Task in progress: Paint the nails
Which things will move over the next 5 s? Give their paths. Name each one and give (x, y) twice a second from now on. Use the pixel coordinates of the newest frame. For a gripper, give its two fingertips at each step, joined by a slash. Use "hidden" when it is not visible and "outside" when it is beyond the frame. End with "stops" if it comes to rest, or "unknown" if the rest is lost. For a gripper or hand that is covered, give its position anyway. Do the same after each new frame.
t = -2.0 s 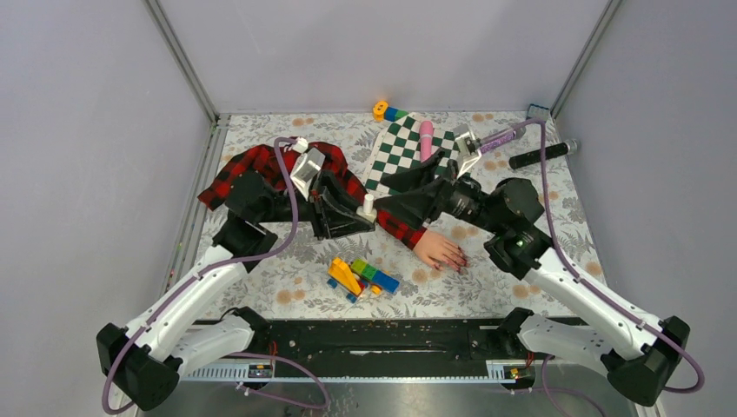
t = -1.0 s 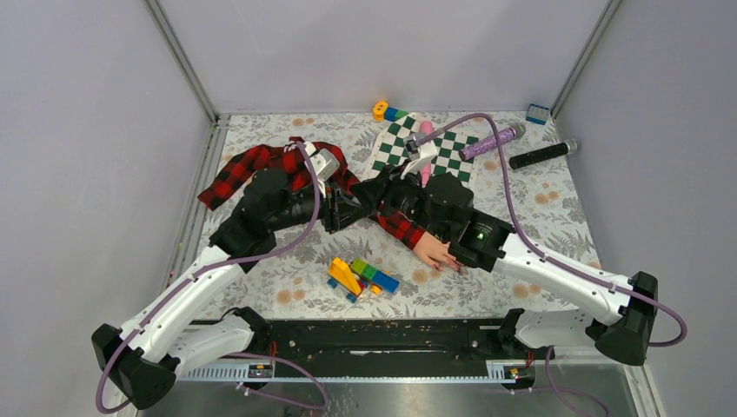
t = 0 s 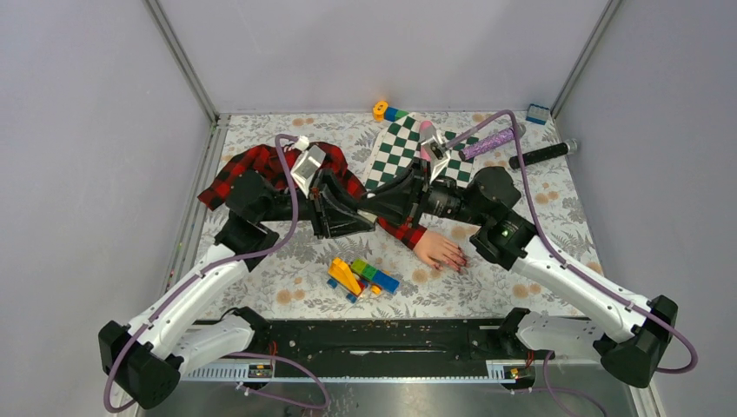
nail polish bottle with white cap: (367, 212) (363, 225) (360, 213) (357, 194) (359, 197) (361, 202) (363, 208) (366, 214) (376, 190) (378, 180) (378, 181)
robot's left gripper: (377, 218)/(376, 224) (371, 237)/(367, 244) (372, 224)/(372, 231) (364, 203)/(367, 208) (363, 200)/(366, 205) (362, 202)/(366, 206) (373, 221)/(371, 227) (376, 213)/(369, 247) (350, 180)/(370, 210) (363, 184)/(393, 210) (370, 169)/(393, 185)
robot's right gripper: (358, 203)/(359, 199) (355, 226)/(352, 221) (384, 210)/(387, 176) (359, 195)/(375, 187) (351, 187)/(361, 184) (352, 185)/(354, 184) (355, 206)/(355, 202) (361, 211)/(361, 207) (375, 175)/(378, 174) (383, 161)/(387, 161) (381, 162)/(386, 162)

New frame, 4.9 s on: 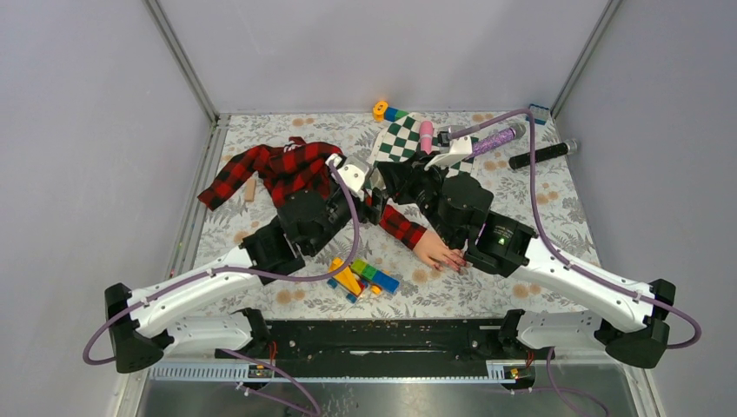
nail polish bottle with white cap: (378, 181) (379, 182) (377, 181) (375, 184) (377, 187) (376, 189) (375, 191) (376, 198) (379, 197) (381, 200) (383, 207)
robot's left gripper: (369, 170)/(393, 186) (378, 173)/(390, 182) (380, 175)/(391, 185) (383, 180)/(392, 192) (387, 186)/(393, 198) (389, 190)/(393, 202) (389, 193)/(395, 202) (392, 201)/(397, 209) (391, 193)/(402, 209) (398, 198)/(402, 203) (401, 212)/(401, 218)
robot's right gripper: (382, 162)/(386, 162) (380, 163)/(384, 163) (379, 165)/(383, 164) (378, 170)/(381, 169) (378, 174)/(381, 173) (378, 176)/(380, 175) (365, 172)/(371, 169) (362, 173)/(366, 171) (371, 171)/(375, 170) (372, 170)/(376, 168) (369, 183)/(371, 180)

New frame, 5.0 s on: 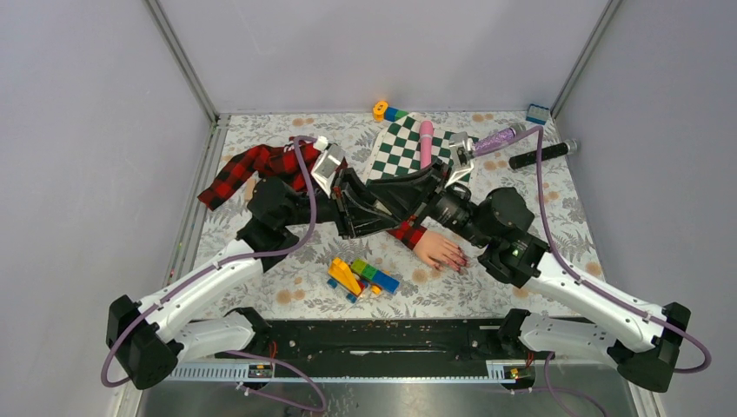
nail polish bottle with white cap: (383, 207) (380, 206) (376, 202) (370, 198) (367, 195) (368, 195) (371, 200) (374, 208) (367, 234) (365, 223) (358, 207)
robot's left gripper: (401, 214)/(400, 219) (395, 227)/(391, 232) (391, 212)/(389, 218) (385, 203)/(387, 209) (382, 199)/(385, 204) (382, 199)/(386, 206) (387, 203)/(390, 208) (396, 216)/(396, 222) (387, 254)/(382, 261) (388, 238)/(385, 246) (378, 208)/(381, 214)
robot's right gripper: (368, 185)/(371, 181) (363, 206)/(363, 199) (366, 207)/(374, 178) (374, 179)/(388, 168) (368, 180)/(377, 175) (367, 179)/(370, 178) (368, 183)/(371, 181) (367, 194)/(370, 190) (361, 234)/(360, 228) (398, 240)/(396, 192) (363, 192)/(380, 181)

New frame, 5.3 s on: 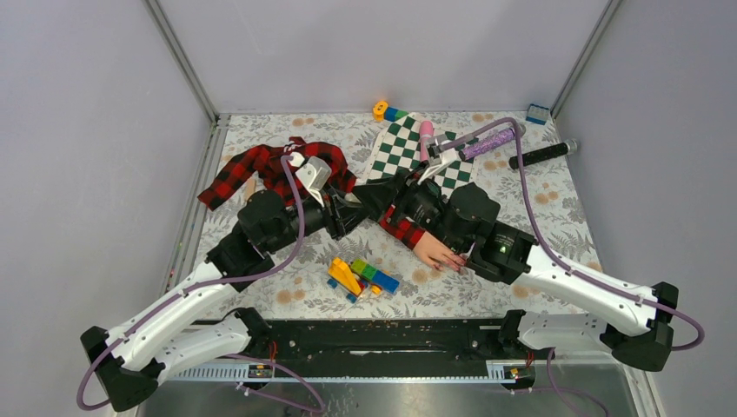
robot's left gripper: (370, 202)/(374, 207) (363, 199)/(368, 203) (360, 199)/(365, 202) (357, 198)/(363, 201) (358, 199)/(363, 202) (360, 200)/(365, 204) (375, 210)/(377, 216) (379, 220)/(379, 227) (378, 215)/(380, 221) (372, 206)/(375, 211) (369, 200)/(379, 216)
robot's right gripper: (353, 186)/(369, 181) (352, 182)/(364, 180) (344, 183)/(356, 182) (340, 184)/(352, 183) (340, 185)/(348, 184) (343, 186)/(345, 186) (352, 194)/(353, 193) (353, 203)/(354, 200) (339, 193)/(351, 178) (344, 185)/(346, 184) (344, 185)/(348, 183)

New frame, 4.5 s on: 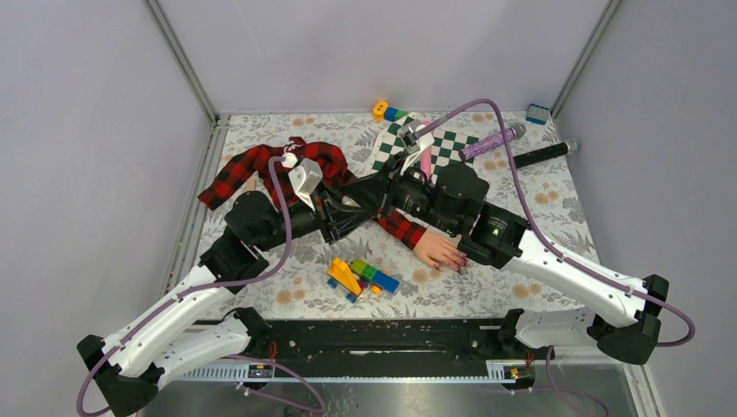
nail polish bottle with white cap: (350, 202) (351, 203) (350, 202) (354, 212) (353, 227) (357, 229) (362, 228) (371, 214) (365, 196) (360, 191) (359, 193)
robot's left gripper: (372, 206)/(375, 211) (369, 201)/(379, 216) (375, 206)/(377, 210) (379, 215)/(379, 220) (378, 244)/(374, 251) (375, 252)/(368, 259) (382, 254)/(376, 261) (393, 228)/(391, 235) (382, 201)/(384, 207) (378, 195)/(380, 200) (378, 196)/(381, 201)
robot's right gripper: (344, 185)/(346, 184) (344, 185)/(348, 183) (343, 187)/(347, 184) (343, 197)/(345, 193) (341, 227)/(339, 221) (342, 238)/(336, 233) (360, 247)/(344, 233) (402, 218)/(380, 176) (377, 174)/(390, 162) (360, 180)/(373, 171) (356, 180)/(358, 179)

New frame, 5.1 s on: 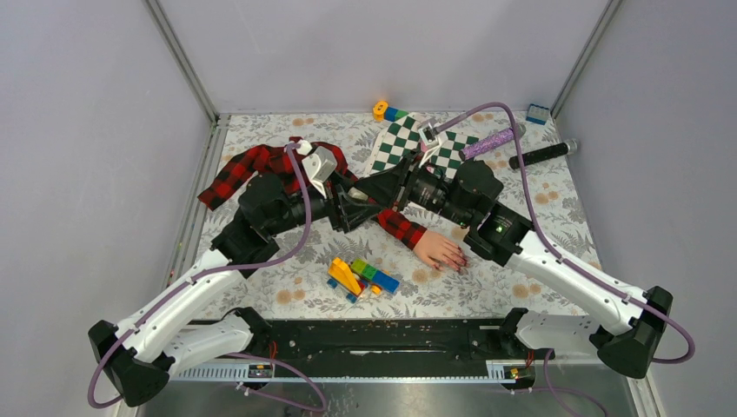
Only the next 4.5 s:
nail polish bottle with white cap: (359, 194) (363, 198) hidden hidden hidden (359, 243) (357, 217) (353, 198) stops
robot's left gripper: (375, 191)/(383, 206) (367, 184)/(383, 213) (375, 195)/(383, 209) (382, 204)/(384, 210) (380, 238)/(377, 246) (375, 255)/(371, 262) (374, 224)/(374, 231) (366, 203)/(369, 209) stops
robot's right gripper: (356, 181)/(359, 179) (362, 179)/(366, 177) (359, 189)/(363, 186) (360, 191)/(364, 187) (354, 229)/(355, 223) (352, 248)/(350, 241) (398, 227)/(412, 181) (361, 198)/(380, 185) (353, 183)/(365, 176) (347, 188)/(360, 181)

